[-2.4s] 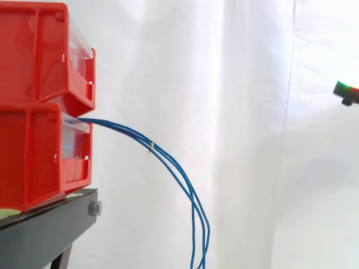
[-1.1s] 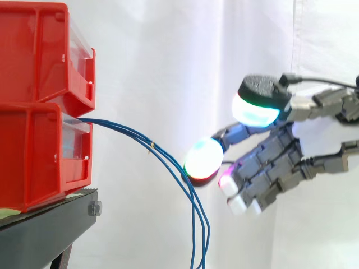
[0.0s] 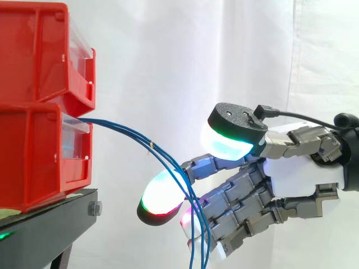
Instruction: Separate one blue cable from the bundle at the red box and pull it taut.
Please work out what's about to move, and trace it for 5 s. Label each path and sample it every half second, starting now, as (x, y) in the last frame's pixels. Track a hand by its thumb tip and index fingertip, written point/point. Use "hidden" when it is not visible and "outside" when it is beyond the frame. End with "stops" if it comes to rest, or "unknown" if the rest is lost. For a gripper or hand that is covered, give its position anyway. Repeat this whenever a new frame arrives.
blue cable with tape marker: (171, 159) (174, 158) (176, 155) (177, 154) (188, 136) (196, 121) (196, 115) (192, 115) (194, 119) (192, 120) (191, 120)
plain blue cable: (168, 159) (169, 158) (169, 157) (168, 158) (183, 137) (192, 120) (189, 113) (181, 111) (185, 116) (185, 118) (177, 117)
plain blue cable: (165, 164) (164, 165) (162, 168) (156, 171) (184, 145) (202, 126) (201, 119) (193, 119) (196, 123) (195, 123) (187, 124)
five-fingered robot hand: (214, 150)/(158, 190) (213, 137)/(154, 180) (210, 131)/(150, 173) (193, 139)/(137, 178) (184, 119)/(151, 142) (178, 103)/(158, 118) (177, 99)/(160, 111) (183, 107)/(164, 112) (182, 102)/(165, 115) (179, 108)/(168, 116) (186, 115)/(169, 119)

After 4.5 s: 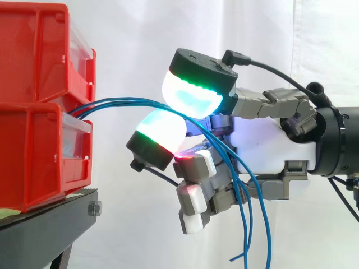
blue cable with tape marker: (192, 120) (191, 120) (192, 120) (196, 120) (195, 119) (196, 116) (193, 110) (188, 111) (191, 117) (198, 114) (192, 115)
plain blue cable: (186, 118) (177, 117) (177, 116) (189, 117) (181, 112) (178, 109) (186, 111) (183, 113) (177, 113) (188, 109) (186, 112)
plain blue cable: (196, 123) (187, 124) (186, 124) (198, 123) (192, 120) (187, 121) (192, 119) (189, 122) (183, 135) (163, 169) (158, 170)
five-fingered robot hand: (178, 107)/(168, 116) (186, 115)/(169, 119) (195, 123)/(171, 119) (184, 105)/(171, 116) (188, 112)/(172, 115) (196, 120)/(172, 114) (195, 115)/(171, 108) (186, 114)/(164, 111) (187, 119)/(167, 115) (197, 119)/(172, 112) (184, 109)/(169, 113)

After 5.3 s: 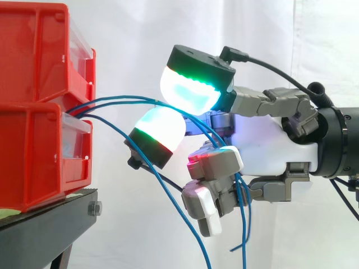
blue cable with tape marker: (189, 116) (190, 118) (196, 121) (197, 117) (194, 119) (191, 124) (194, 130) (196, 132) (196, 133) (192, 134) (193, 132)
plain blue cable: (185, 114) (183, 114) (184, 114) (189, 112) (185, 114) (179, 117) (192, 128) (192, 128) (190, 128) (183, 128) (182, 127)
five-fingered robot hand: (176, 103)/(167, 114) (179, 106)/(169, 115) (183, 108)/(171, 116) (180, 101)/(171, 113) (187, 112)/(173, 117) (197, 129)/(174, 123) (182, 105)/(177, 129) (180, 117)/(178, 130) (184, 120)/(177, 129) (195, 131)/(175, 128) (197, 128)/(173, 127)

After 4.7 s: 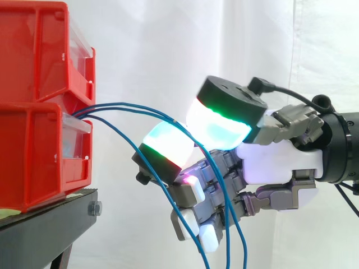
blue cable with tape marker: (187, 132) (196, 133) (201, 134) (200, 132) (195, 131) (192, 132) (190, 132) (188, 131) (186, 130) (183, 129) (181, 129)
plain blue cable: (178, 126) (184, 128) (189, 126) (192, 128) (195, 128) (186, 128) (180, 129) (178, 129) (176, 129) (175, 131) (174, 132)
five-fingered robot hand: (201, 138)/(174, 128) (194, 122)/(173, 126) (190, 110)/(173, 124) (196, 124)/(173, 123) (183, 117)/(169, 123) (188, 123)/(170, 125) (193, 129)/(171, 126) (196, 134)/(169, 126) (199, 139)/(168, 126) (196, 140)/(168, 127) (192, 139)/(167, 128)

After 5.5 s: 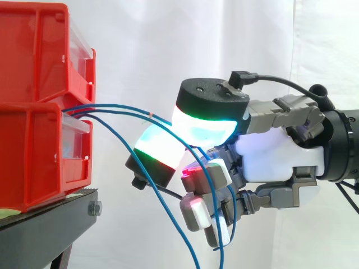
blue cable with tape marker: (178, 128) (184, 127) (189, 127) (193, 127) (194, 128) (192, 128) (196, 123) (199, 121) (202, 132) (203, 144) (214, 129)
plain blue cable: (173, 134) (172, 138) (171, 143) (170, 147) (170, 148) (170, 149) (172, 145) (174, 144) (170, 151) (171, 152) (177, 151)
plain blue cable: (146, 174) (145, 174) (144, 174) (143, 174) (142, 174) (142, 174) (146, 174) (147, 174) (142, 175) (143, 176) (150, 182)
five-fingered robot hand: (188, 138)/(167, 130) (193, 136)/(169, 128) (198, 133)/(172, 125) (198, 126)/(173, 123) (183, 112)/(172, 124) (181, 115)/(174, 124) (182, 110)/(174, 118) (183, 108)/(176, 116) (187, 121)/(181, 129) (192, 133)/(183, 140) (241, 132)/(232, 140)

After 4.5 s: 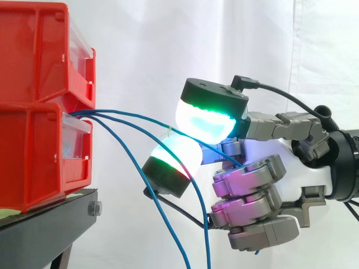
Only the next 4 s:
blue cable with tape marker: (203, 144) (214, 129) (213, 147) (209, 136) stops
plain blue cable: (171, 152) (177, 151) stops
plain blue cable: (143, 176) (150, 182) (158, 179) stops
five-fingered robot hand: (192, 133)/(183, 140) (241, 132)/(232, 140) (269, 156)/(260, 166) (265, 145)/(256, 155) stops

